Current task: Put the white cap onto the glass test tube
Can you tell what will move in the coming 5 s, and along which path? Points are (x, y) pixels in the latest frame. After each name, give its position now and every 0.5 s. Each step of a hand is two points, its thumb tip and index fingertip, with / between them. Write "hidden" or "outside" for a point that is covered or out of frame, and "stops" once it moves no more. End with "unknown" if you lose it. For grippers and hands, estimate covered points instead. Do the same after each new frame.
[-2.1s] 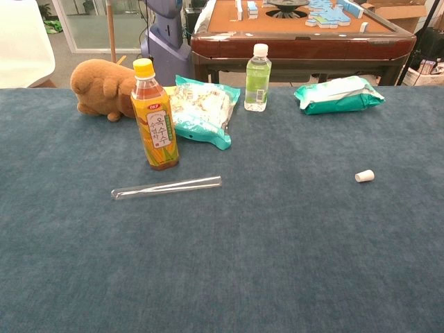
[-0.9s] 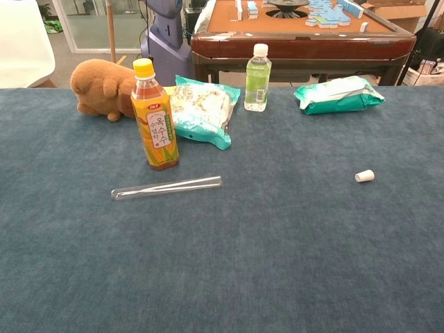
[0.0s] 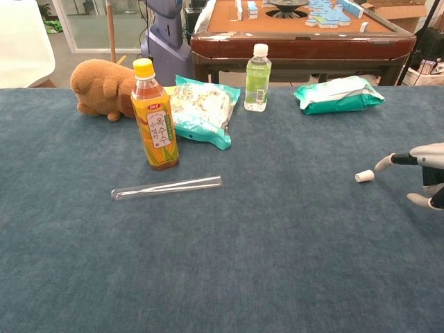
white cap: (365, 176) (361, 176) (352, 177) (349, 177) (348, 177) (348, 177) (348, 177) (348, 177) (348, 177) (349, 177) (349, 169)
right robot hand: (409, 196)/(377, 169) (398, 201)/(366, 174) (390, 199)/(358, 171) (388, 183)/(355, 152) (380, 171)/(368, 145) (365, 174)/(359, 157) (354, 180)/(351, 165) (349, 180)/(349, 169) (346, 180)/(347, 170) (347, 180)/(347, 171) (346, 172)/(348, 162)

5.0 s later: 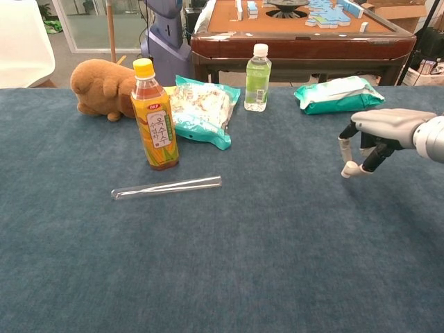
white cap: (349, 169) (388, 94) hidden hidden hidden hidden hidden hidden hidden hidden hidden
glass test tube: (166, 188) (166, 188) (166, 188) (166, 188) (166, 188) (165, 191) (162, 197) (130, 189) (132, 187) (131, 188) (130, 193)
left robot hand: outside outside (72, 155)/(87, 135) (110, 175)/(123, 158) (122, 193)/(135, 176) (122, 199)/(132, 185) (119, 200)/(126, 188) (88, 191)/(100, 176) (118, 194)/(130, 178) (130, 198)/(142, 183) (137, 200)/(144, 188)
right robot hand: (346, 172)/(348, 162) (385, 95)/(388, 84) outside outside outside outside outside outside outside outside outside

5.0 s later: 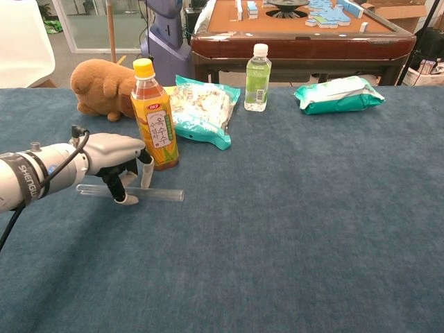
white cap: hidden hidden hidden (413, 75) (306, 75) (259, 73) (248, 83) (246, 89) (251, 97) (264, 117) (234, 141)
glass test tube: (130, 193) (128, 194) (128, 188) (140, 164) (166, 146) (191, 143) (199, 143) (201, 142) (200, 142) (197, 141) (170, 152)
left robot hand: (137, 200)/(144, 188) (135, 201)/(140, 189) (134, 197)/(138, 184) (145, 174)/(147, 159) (170, 156)/(172, 141) (195, 152)/(195, 137) (205, 152)/(205, 137) (208, 151)/(207, 136) (208, 149)/(208, 134) (206, 151)/(206, 135) (181, 162)/(182, 147)
right robot hand: outside outside outside outside (308, 74)/(308, 64) (260, 73)/(260, 62) (248, 83)/(250, 72) (244, 89)/(247, 79) (242, 94)/(242, 83) (246, 92)/(229, 73) (290, 43)/(266, 20)

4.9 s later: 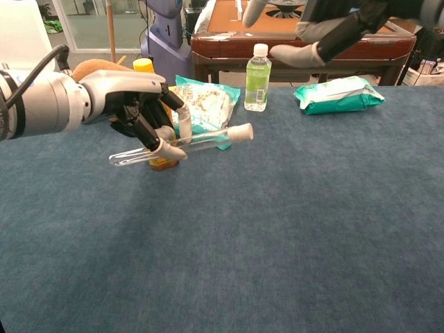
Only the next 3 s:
white cap: (240, 133) (212, 177) (216, 200) stops
glass test tube: (175, 146) (153, 172) (164, 190) stops
left robot hand: (185, 157)/(187, 142) (162, 182)/(164, 168) (170, 199)/(173, 186) (166, 199)/(178, 179) (76, 156)/(90, 136) (1, 133)/(15, 107) outside
right robot hand: (272, 51)/(247, 25) (363, 9)/(340, 0) (390, 0)/(371, 0) (409, 0)/(388, 0) outside outside outside

